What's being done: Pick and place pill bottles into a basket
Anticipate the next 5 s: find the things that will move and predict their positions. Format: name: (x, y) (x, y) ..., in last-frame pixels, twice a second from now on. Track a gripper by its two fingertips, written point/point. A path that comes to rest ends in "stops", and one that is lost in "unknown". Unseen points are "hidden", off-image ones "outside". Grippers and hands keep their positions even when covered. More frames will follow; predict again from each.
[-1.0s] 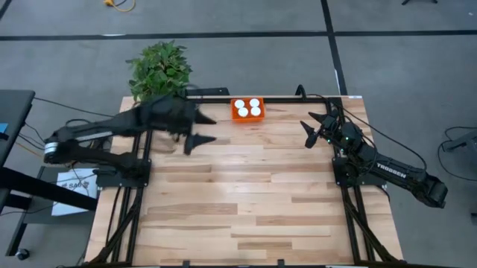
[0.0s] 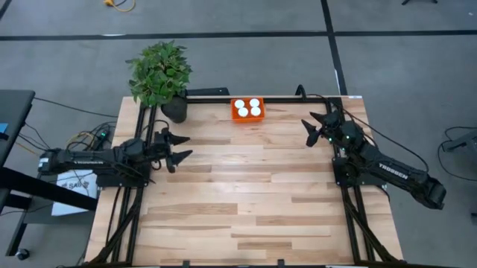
robot's left gripper: (190, 138)/(193, 150) (184, 134)/(188, 144) (182, 132)/(189, 142) (185, 135)/(191, 145) stops

